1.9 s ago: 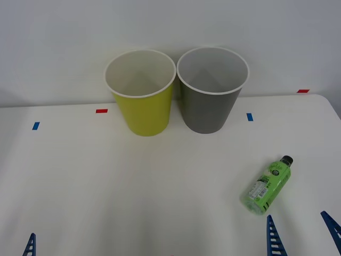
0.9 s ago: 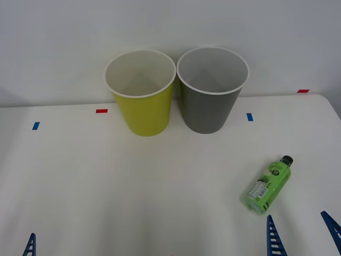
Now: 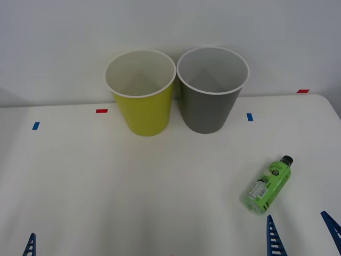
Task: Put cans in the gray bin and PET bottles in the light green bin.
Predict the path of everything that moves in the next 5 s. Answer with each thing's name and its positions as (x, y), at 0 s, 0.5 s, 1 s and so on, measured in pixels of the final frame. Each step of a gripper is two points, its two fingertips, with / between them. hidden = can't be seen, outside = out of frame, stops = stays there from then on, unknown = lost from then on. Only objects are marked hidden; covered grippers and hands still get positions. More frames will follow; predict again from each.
robot's right gripper: (272, 219)/(321, 215) (270, 221)/(318, 218) (271, 211)/(319, 212) (277, 195)/(323, 196) (282, 178)/(326, 178) (282, 171)/(324, 171) (286, 162)/(327, 175) (273, 162)/(309, 181) (279, 159)/(308, 185) (278, 162)/(306, 189) (269, 160)/(296, 187)

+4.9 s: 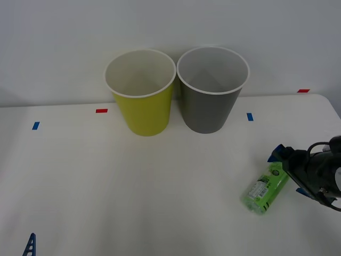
green PET bottle: (268, 186) (268, 186) (268, 186) (268, 186) (268, 185) (269, 185) (271, 178) (276, 159) (281, 140) (272, 115) (254, 87)
robot's right gripper: (270, 160)/(296, 187) (265, 163)/(292, 189) (258, 167)/(285, 191) (260, 169)/(288, 191) (261, 170)/(283, 189) (269, 176)/(273, 179) (269, 167)/(274, 170) (270, 149)/(275, 150) (270, 129)/(275, 128) (265, 106)/(271, 105) (246, 74)/(252, 73)

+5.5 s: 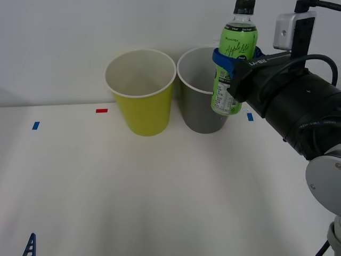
green PET bottle: (234, 60) (204, 38) (175, 18) (153, 13) (141, 13) (136, 15) (137, 20) (134, 22) (143, 96) (140, 91) (140, 88)
robot's right gripper: (224, 47)/(230, 46) (189, 22)/(195, 20) outside outside outside outside outside (118, 3)/(124, 0) (106, 11)/outside (109, 13)/outside (114, 17)/outside

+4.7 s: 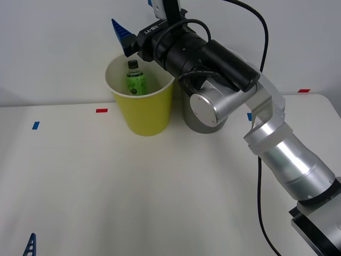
robot's right gripper: (111, 19)/(145, 1) (131, 21)/(169, 1) (192, 25)/(232, 12) (250, 52)/(288, 45) (268, 68)/(308, 60) (275, 88)/(316, 81) (276, 127)/(318, 118) (278, 158)/(318, 150) (282, 178)/(322, 169) (282, 194)/(323, 183) (282, 194)/(323, 184)

